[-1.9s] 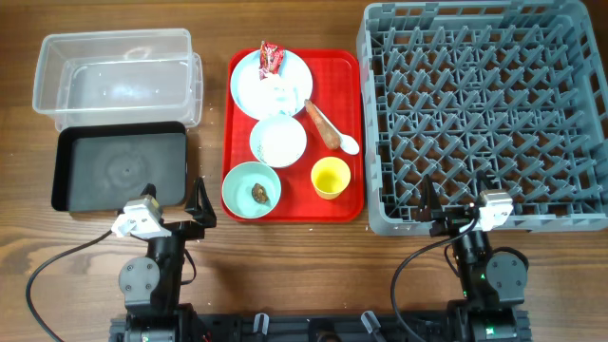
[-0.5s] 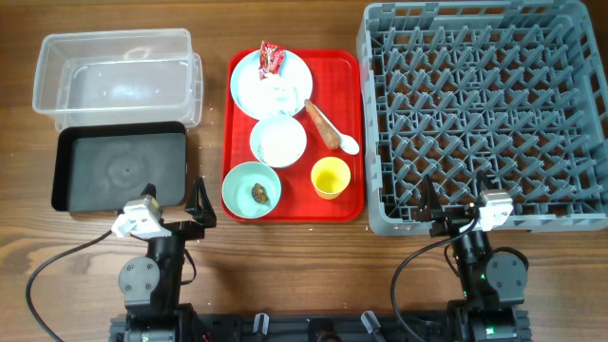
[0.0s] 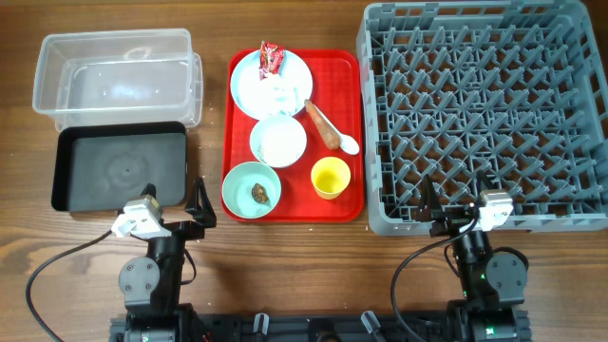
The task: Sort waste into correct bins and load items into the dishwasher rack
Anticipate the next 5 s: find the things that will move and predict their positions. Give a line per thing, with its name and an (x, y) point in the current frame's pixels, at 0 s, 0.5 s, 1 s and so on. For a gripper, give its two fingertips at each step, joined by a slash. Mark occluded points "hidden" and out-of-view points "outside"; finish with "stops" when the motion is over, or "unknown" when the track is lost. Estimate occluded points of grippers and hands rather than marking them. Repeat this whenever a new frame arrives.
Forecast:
red wrapper: (271, 59) (271, 59) (271, 59) (271, 59) (272, 59) (272, 60) hidden (125, 82) (116, 85) stops
crumpled white napkin: (277, 94) (277, 94) (277, 94) (277, 94) (277, 95) (275, 96) (258, 71) (169, 78) (152, 83) hidden (152, 83)
robot's left gripper: (153, 184)/(198, 178) (153, 184)/(198, 178) (152, 172)/(200, 173) (152, 97)/(205, 101) (233, 43)/(276, 54) (247, 79)/(284, 88) (264, 75)/(264, 75) (130, 45)/(131, 45) (102, 58)/(145, 34) (225, 112)/(268, 111) (295, 133)/(327, 149)
robot's right gripper: (427, 176)/(477, 172) (430, 173)/(478, 170) (433, 170)/(480, 162) (428, 134)/(485, 118) (395, 120)/(440, 104) (390, 123)/(432, 105) (389, 123)/(432, 105) (390, 120)/(432, 102) (390, 118)/(433, 100) stops

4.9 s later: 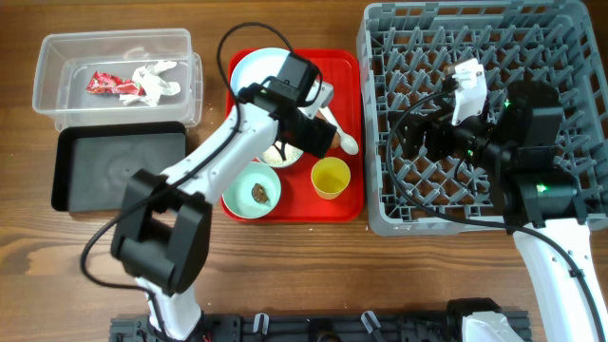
light blue bowl: (278, 141) (278, 135) (278, 133) (274, 122) (173, 127) (130, 133) (116, 135) (121, 131) (194, 114) (288, 112) (290, 138)
white rice: (278, 147) (278, 142) (278, 141) (273, 129) (165, 134) (128, 159) (121, 177) stops
robot's left gripper: (295, 128)/(329, 144) (306, 147)/(311, 150) (302, 145)/(312, 150) (306, 135)/(306, 135) (178, 105)/(179, 105) (121, 133)/(121, 133) (103, 125)/(102, 125) (98, 121)/(98, 121) (158, 93)/(158, 93) (306, 123)/(306, 123) (271, 143)/(297, 150)

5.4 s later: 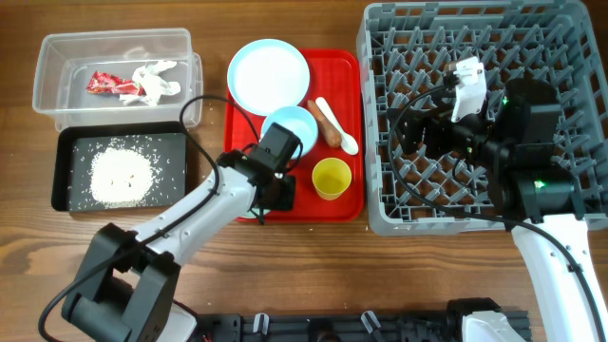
green bowl: (251, 190) (174, 176) (116, 153) (138, 126) (180, 121) (208, 144) (236, 166) (253, 180) stops
brown food scrap: hidden hidden (112, 176) hidden (134, 166) (134, 166) (134, 166) (134, 166) (134, 166) (134, 166) hidden
yellow cup: (332, 179) (332, 179) (332, 179) (332, 179) (332, 179) (332, 179) (332, 179) (331, 174) (330, 164) (319, 141) (291, 97)
robot's left gripper: (270, 196)/(285, 198) (263, 174)/(263, 174) (122, 134)/(122, 134) (118, 121)/(118, 121) (194, 110)/(194, 110) (283, 181)/(283, 181) (269, 193)/(292, 199) (291, 159)/(318, 167) (310, 175)/(315, 177) (299, 124)/(299, 124) (285, 102)/(285, 102)
robot's right gripper: (389, 112)/(432, 96) (389, 112)/(432, 96) (389, 112)/(432, 96) (389, 111)/(431, 97) (389, 110)/(431, 98) (386, 111)/(427, 100) (386, 110)/(427, 100) (386, 110)/(427, 100) (386, 110)/(427, 100) (379, 104)/(416, 89) (340, 111)/(342, 75)

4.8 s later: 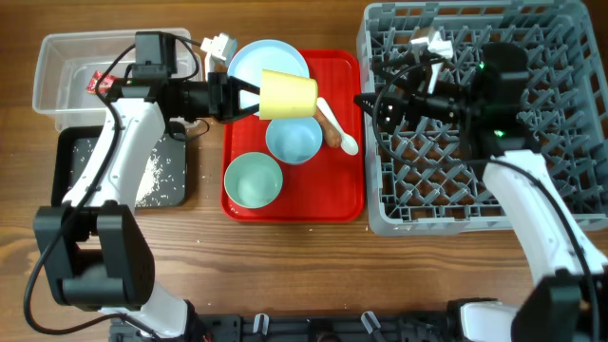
yellow cup: (287, 95) (298, 101) (313, 106) (320, 103) (369, 87) (424, 125) (434, 172) (438, 190) (433, 194) (428, 197) (428, 197)
robot's left gripper: (275, 98)/(275, 98) (287, 104)/(287, 104) (301, 111)/(301, 111) (301, 111)/(301, 110) (285, 112)/(289, 112) (241, 110)/(251, 110) (231, 110)/(244, 110) stops
robot's right gripper: (355, 99)/(371, 68) (316, 131)/(312, 93) (314, 120)/(312, 94) (315, 119)/(314, 93) (365, 81)/(380, 82) (425, 136)/(457, 144) (428, 177)/(460, 184) (428, 175)/(460, 183) (424, 179)/(455, 187) (419, 176)/(460, 186) (405, 105)/(441, 113)

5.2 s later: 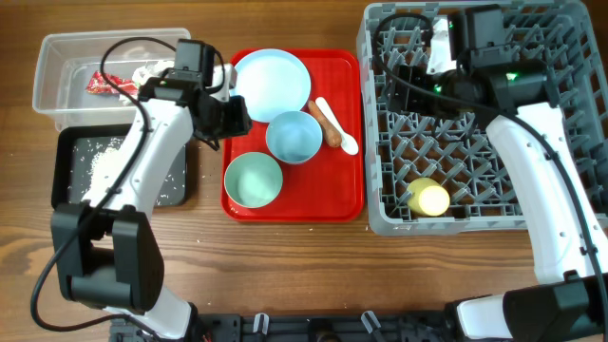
light blue bowl: (294, 137) (294, 137) (294, 137) (294, 137) (291, 141) (317, 119) (361, 77) (406, 34) (400, 42) (395, 49) (390, 55)
robot's left gripper: (237, 128)/(252, 126) (278, 174)/(297, 174) (268, 161)/(287, 161) (152, 136)/(193, 112) stops
robot's right gripper: (383, 92)/(420, 98) (379, 87)/(417, 91) (345, 93)/(382, 94) (309, 139)/(331, 141) (316, 147)/(316, 147) (404, 46)/(405, 46) (443, 5)/(443, 4) (400, 32)/(417, 18) (342, 51)/(384, 26) (261, 173)/(290, 173) (277, 179)/(278, 179)

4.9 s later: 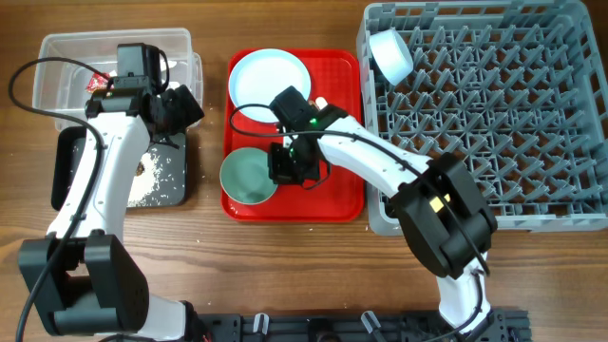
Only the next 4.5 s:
light blue plate: (269, 85) (269, 85) (269, 85) (269, 85) (269, 85) (267, 88) (265, 91) (264, 93) (352, 64) (464, 26)
green bowl: (249, 176) hidden hidden (423, 99) (407, 123) (400, 132) (398, 132) stops
robot's right gripper: (276, 181)/(276, 181) (401, 89)/(402, 89) (452, 93)/(452, 92) (424, 91)/(429, 87) (384, 114)/(407, 88) (280, 100)/(307, 79) (277, 104)/(294, 101) (289, 115)/(300, 118) (297, 111)/(298, 111) (466, 27)/(466, 27)

